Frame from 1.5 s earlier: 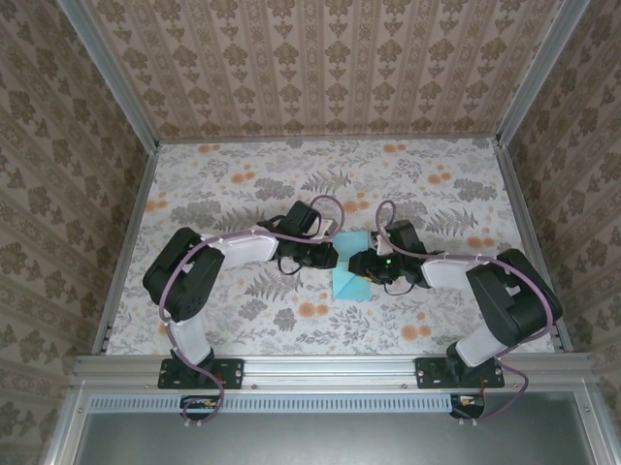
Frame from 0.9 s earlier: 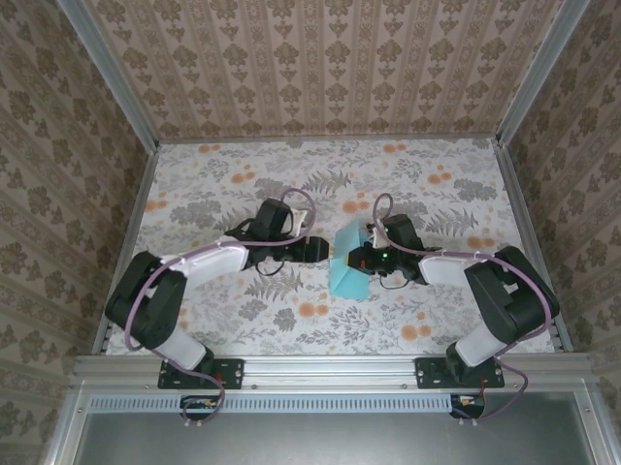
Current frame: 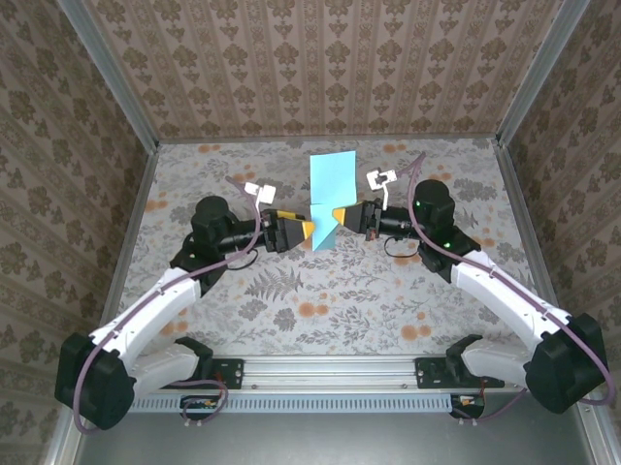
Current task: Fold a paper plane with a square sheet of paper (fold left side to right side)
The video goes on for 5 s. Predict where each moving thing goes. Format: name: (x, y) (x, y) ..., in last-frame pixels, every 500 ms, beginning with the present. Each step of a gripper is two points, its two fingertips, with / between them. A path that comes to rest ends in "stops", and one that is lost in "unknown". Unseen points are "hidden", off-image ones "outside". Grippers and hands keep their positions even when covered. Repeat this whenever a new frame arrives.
light blue paper: (332, 198) (328, 200) (325, 202) (318, 210) (310, 232) (298, 251) (307, 265) (317, 264) stops
robot's left gripper: (304, 219)/(313, 226) (313, 216)/(318, 222) (315, 218)/(316, 220) (310, 223)/(310, 223) (295, 248)/(295, 248) (285, 261)/(285, 261) (308, 274)/(308, 274) (321, 269)/(331, 270) (318, 252)/(333, 251) (293, 262)/(308, 258) (296, 266)/(310, 262)
robot's right gripper: (334, 213)/(334, 213) (325, 213)/(325, 213) (326, 215)/(326, 215) (349, 214)/(354, 212) (400, 229)/(422, 231) (416, 238)/(441, 242) (416, 240)/(441, 244) (410, 244)/(434, 247) (390, 250)/(405, 253) (350, 250)/(360, 252) (330, 241)/(338, 243)

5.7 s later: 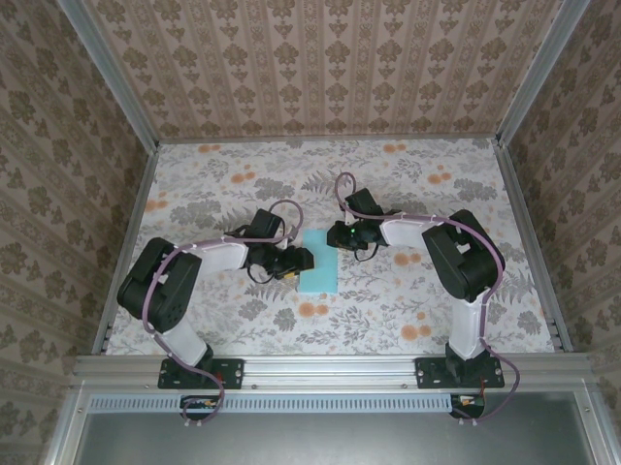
robot's left gripper: (299, 272)/(313, 268) (303, 272)/(310, 270) (306, 271)/(307, 271) (309, 269)/(309, 269) (310, 268)/(310, 268) (310, 269)/(310, 268) (310, 269)/(310, 268) (299, 274)/(307, 270) (305, 246)/(307, 246) (323, 251)/(324, 251) (324, 257)/(324, 257)
robot's right gripper: (329, 242)/(335, 243) (329, 242)/(335, 243) (327, 241)/(336, 242) (333, 250)/(346, 247) (321, 298)/(337, 282) (309, 303)/(325, 283) (310, 287)/(318, 278) (312, 286)/(313, 286) (313, 290)/(313, 290) (313, 291)/(313, 291) (324, 283)/(324, 283)

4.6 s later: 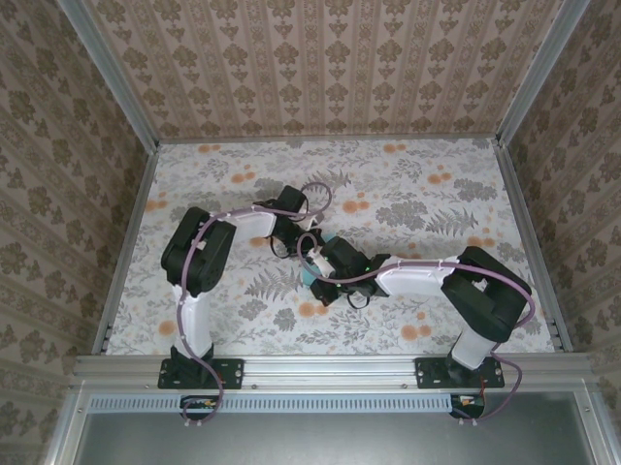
robot's left gripper: (323, 256)/(324, 256) (324, 257)/(324, 257) (325, 257)/(325, 257) (325, 257)/(325, 257) (325, 257)/(325, 257) (325, 257)/(325, 257) (324, 257)/(325, 257) (317, 251)/(324, 250) (307, 255)/(310, 255) (320, 265)/(322, 265) (319, 272)/(321, 272)
robot's right gripper: (314, 290)/(314, 290) (328, 281)/(328, 281) (334, 273)/(334, 273) stops

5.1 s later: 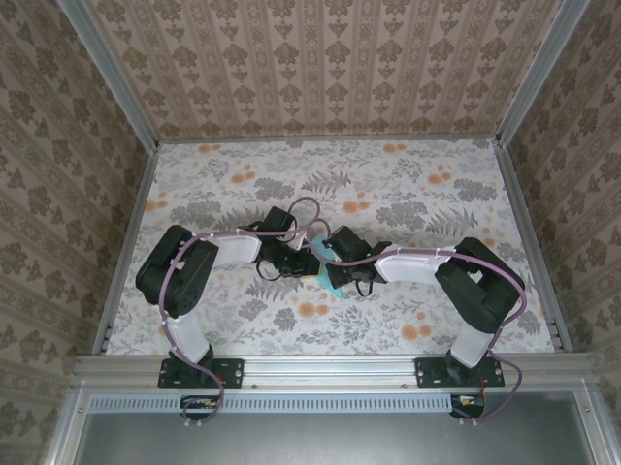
robot's right gripper: (335, 273)/(335, 273) (334, 273)/(334, 273) (334, 273)/(334, 273) (335, 268)/(342, 265) (333, 282)/(333, 282) (323, 284)/(324, 284) (326, 288)/(327, 288) (328, 291)/(329, 291) (331, 294)/(332, 295) (340, 303)/(341, 304) (338, 296)/(339, 296)

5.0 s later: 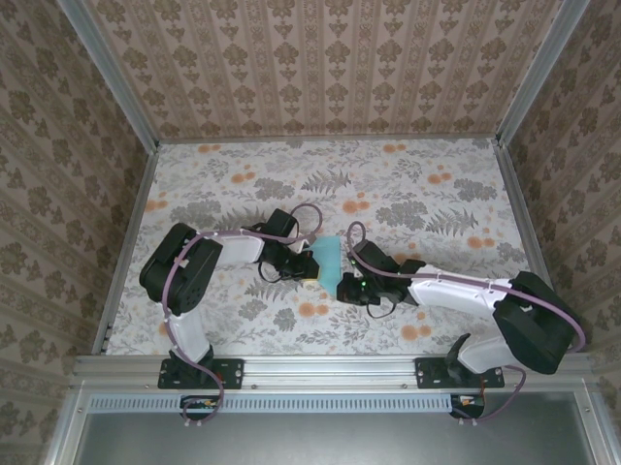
robot's left gripper: (317, 278)/(318, 278) (317, 278)/(318, 278) (316, 278)/(319, 277) (320, 274)/(322, 274) (324, 288)/(325, 288) (325, 286)/(325, 286) (322, 283)/(322, 283) (314, 275)/(314, 275) (308, 269)/(308, 269) (294, 263)/(300, 262) (286, 271)/(297, 267)
robot's right gripper: (339, 296)/(340, 297) (333, 293)/(333, 293) (336, 296)/(336, 296) (336, 296)/(336, 296) (336, 296)/(336, 296) (336, 296)/(336, 296) (336, 296)/(336, 296) (336, 297)/(336, 297) (336, 297)/(336, 297) (337, 296)/(338, 296) (342, 274)/(355, 273)

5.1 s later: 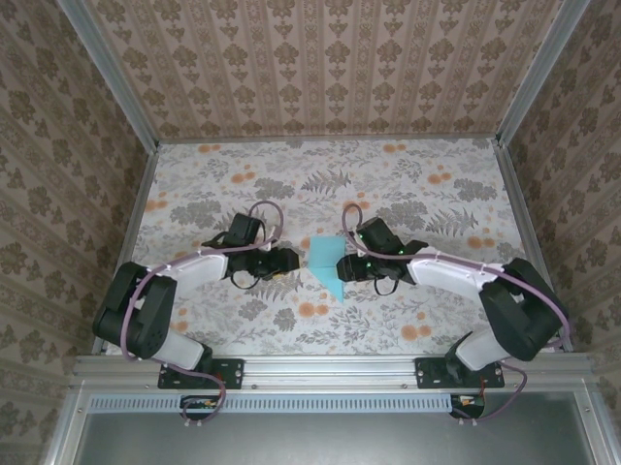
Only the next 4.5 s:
robot's left gripper: (288, 271)/(299, 266) (297, 273)/(308, 268) (309, 270)/(319, 266) (317, 262)/(322, 261) (319, 258)/(323, 256) (319, 257)/(323, 256) (315, 256)/(322, 253) (300, 253)/(308, 250) (315, 266)/(323, 263) (319, 267)/(327, 264)
robot's right gripper: (340, 271)/(353, 270) (340, 268)/(340, 268) (343, 264)/(343, 264) (348, 258)/(356, 257) (336, 282)/(348, 277) (332, 280)/(343, 275) (338, 279)/(340, 278) (335, 282)/(335, 282) stops

